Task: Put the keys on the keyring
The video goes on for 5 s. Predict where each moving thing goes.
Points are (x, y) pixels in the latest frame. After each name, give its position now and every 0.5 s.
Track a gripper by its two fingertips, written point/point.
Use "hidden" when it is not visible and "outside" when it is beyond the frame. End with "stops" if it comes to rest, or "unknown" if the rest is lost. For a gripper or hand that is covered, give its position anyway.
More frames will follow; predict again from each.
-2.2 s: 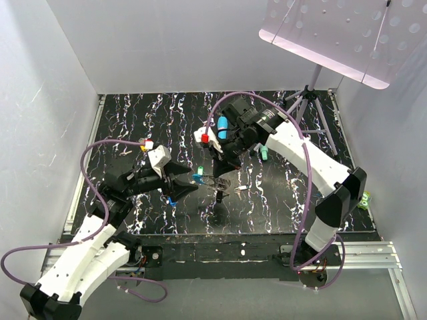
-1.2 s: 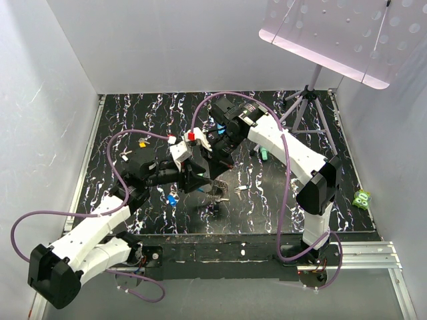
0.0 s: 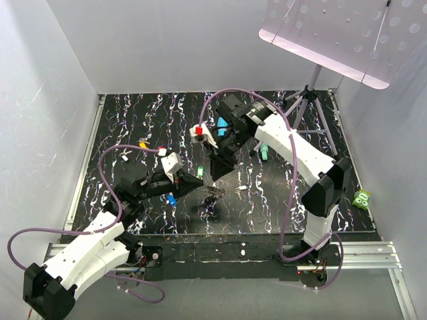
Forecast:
large metal keyring with blue handle: (212, 192) (204, 196) (206, 195) (206, 194) (206, 195) (207, 198) (208, 196) (209, 192) (208, 196) (207, 197) (205, 199)
robot's left gripper: (204, 183)/(204, 183) (200, 180)/(200, 180) (201, 181)/(201, 181) (200, 179)/(200, 179) (199, 178)/(199, 178) (197, 177)/(200, 182) (183, 168)/(197, 185) (193, 176)/(200, 190) (200, 176)/(204, 184) (203, 179)/(205, 184) (204, 183)/(204, 183)
robot's right gripper: (213, 181)/(211, 176) (215, 176)/(212, 169) (210, 176)/(206, 169) (208, 183)/(205, 177) (205, 183)/(203, 179) (204, 182)/(204, 182) (206, 181)/(206, 181) (207, 181)/(207, 181) (205, 183)/(205, 183) stops

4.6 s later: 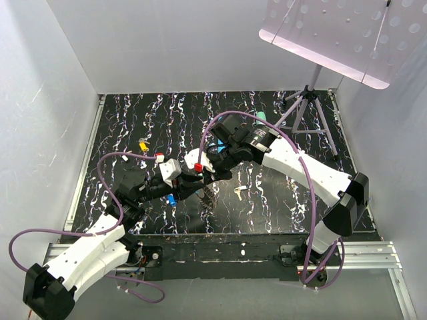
robot's left gripper: (203, 180)/(205, 184) (204, 183)/(204, 183) (199, 185)/(199, 185) (199, 182)/(199, 182) (199, 180)/(199, 180) (199, 180)/(199, 180) (199, 180)/(199, 180) (199, 179)/(199, 179) (195, 177)/(199, 185) (193, 172)/(200, 183) (200, 177)/(204, 183)
robot's right gripper: (205, 184)/(205, 184) (205, 185)/(205, 185) (205, 187)/(203, 180) (212, 183)/(208, 174) (206, 182)/(203, 176) (202, 183)/(200, 180) (201, 182)/(201, 182) (200, 180)/(200, 180) (202, 182)/(202, 182) (208, 181)/(208, 181) (204, 180)/(204, 180)

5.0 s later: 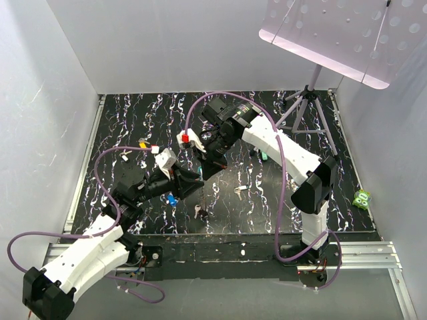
large metal keyring with blue handle: (203, 195) (205, 198) (201, 201) (199, 197) (197, 192) (195, 190) (196, 190) (196, 193) (202, 200) (205, 201) (205, 202)
robot's left gripper: (201, 177)/(204, 182) (203, 181)/(203, 181) (198, 182)/(198, 182) (193, 173)/(193, 173) (192, 173)/(192, 173) (192, 173)/(192, 173) (193, 173)/(193, 173) (189, 172)/(192, 178) (185, 167)/(195, 182) (193, 175)/(199, 184) (195, 177)/(198, 184)
robot's right gripper: (204, 180)/(204, 180) (205, 181)/(205, 181) (212, 179)/(209, 171) (201, 176)/(198, 169) (197, 176)/(195, 171) (196, 178)/(194, 174) (194, 175)/(194, 174) (194, 176)/(194, 176) (201, 180)/(201, 180) (206, 186)/(206, 186) (206, 187)/(206, 187)

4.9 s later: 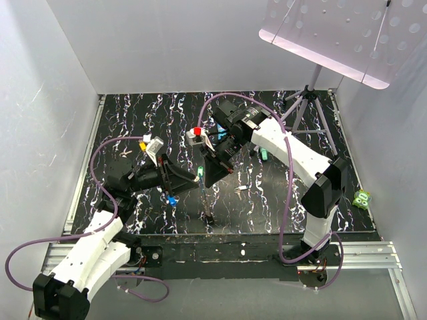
robot's left gripper: (195, 177)/(198, 184) (199, 179)/(201, 183) (202, 183)/(203, 186) (203, 185)/(203, 187) (203, 188)/(203, 188) (197, 189)/(197, 189) (196, 183)/(196, 183) (196, 182)/(196, 182) (198, 185)/(198, 185) (198, 187)/(198, 187) (199, 183)/(199, 183)
robot's right gripper: (206, 187)/(206, 187) (206, 188)/(206, 188) (205, 188)/(205, 188) (205, 188)/(205, 188) (205, 188)/(205, 188) (222, 192)/(218, 182) (232, 189)/(227, 177) (233, 189)/(228, 177) (234, 193)/(227, 180) (235, 193)/(227, 182) (239, 185)/(237, 168)

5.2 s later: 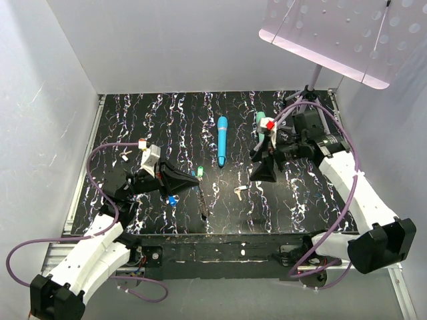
large metal keyring with blue handle: (202, 198) (197, 198) (199, 197) (198, 200) (194, 197) (194, 196) (196, 198) (196, 198) (195, 198) stops
robot's right gripper: (249, 178)/(252, 161) (251, 177)/(256, 163) (255, 175)/(260, 163) (256, 178)/(261, 165) (253, 186)/(257, 173) (247, 191)/(252, 180) (246, 190)/(251, 180) (246, 190)/(251, 180) (245, 190)/(250, 179) (245, 189)/(250, 179) (241, 188)/(247, 183)

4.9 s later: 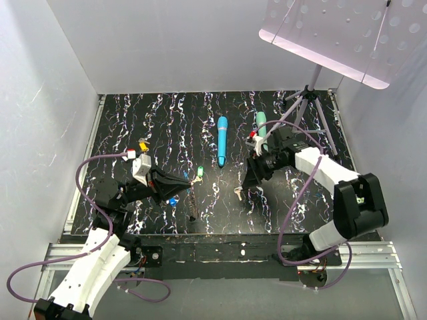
robot's right gripper: (242, 187)/(249, 182) (238, 193)/(243, 185) (236, 194)/(241, 186) (235, 194)/(239, 187) (235, 193)/(239, 187) stops

